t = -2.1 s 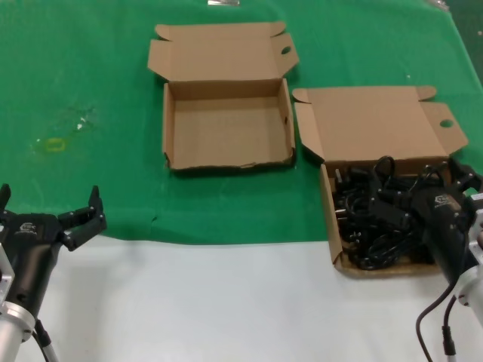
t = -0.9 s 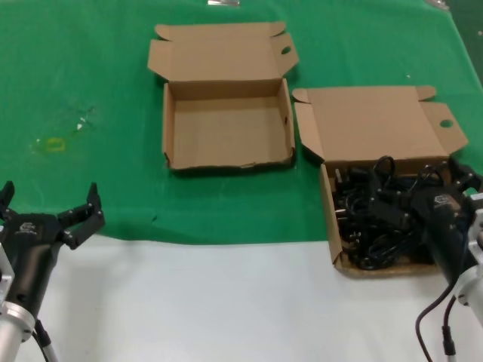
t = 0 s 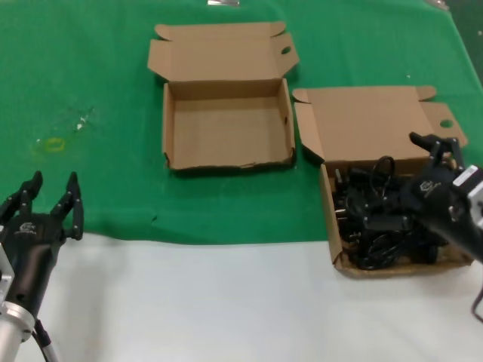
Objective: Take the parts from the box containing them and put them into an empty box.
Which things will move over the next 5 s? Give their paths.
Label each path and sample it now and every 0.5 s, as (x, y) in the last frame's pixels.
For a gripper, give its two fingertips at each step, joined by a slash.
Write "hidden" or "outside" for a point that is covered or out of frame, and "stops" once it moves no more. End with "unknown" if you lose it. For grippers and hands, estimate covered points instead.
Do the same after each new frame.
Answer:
bundled black power cable: (392, 199) (392, 199) (392, 199) (392, 199) (392, 199) (392, 199) (386, 195) (360, 168) (334, 141) (304, 119) (264, 117)
robot's left gripper: (31, 182)/(71, 181) (46, 179)/(58, 179) stops
robot's right gripper: (353, 190)/(412, 138) (380, 225)/(397, 147) (412, 227)/(394, 153) (408, 225)/(385, 157) (409, 215)/(392, 158) (398, 212)/(388, 179) (393, 213)/(389, 198) (404, 188)/(401, 178) (365, 147)/(363, 136) (290, 126)/(288, 116) (232, 123)/(230, 114)

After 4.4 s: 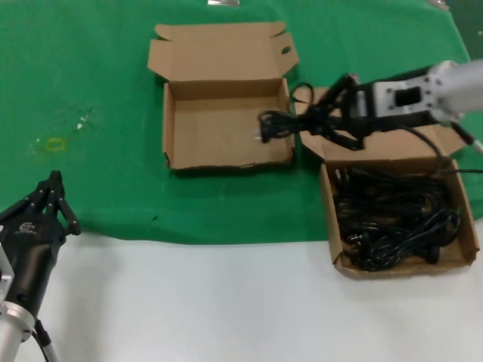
bundled black power cable: (312, 120) (272, 118) (232, 115) (235, 114) (232, 132) stops
robot's left gripper: (49, 179)/(55, 179) (49, 179)/(55, 179) (49, 179)/(55, 179) (49, 179)/(55, 179) (49, 179)/(55, 179) (45, 179)/(58, 179) (32, 182)/(70, 181) (16, 187)/(82, 185) (5, 191)/(90, 189) stops
robot's right gripper: (305, 128)/(304, 118) (241, 123)/(239, 114) (222, 124)/(220, 115) (224, 113)/(222, 102) (222, 114)/(219, 90) (226, 125)/(221, 78) (211, 160)/(215, 98) (199, 187)/(224, 125) (217, 192)/(261, 141) (266, 187)/(324, 151) (339, 179)/(409, 160)

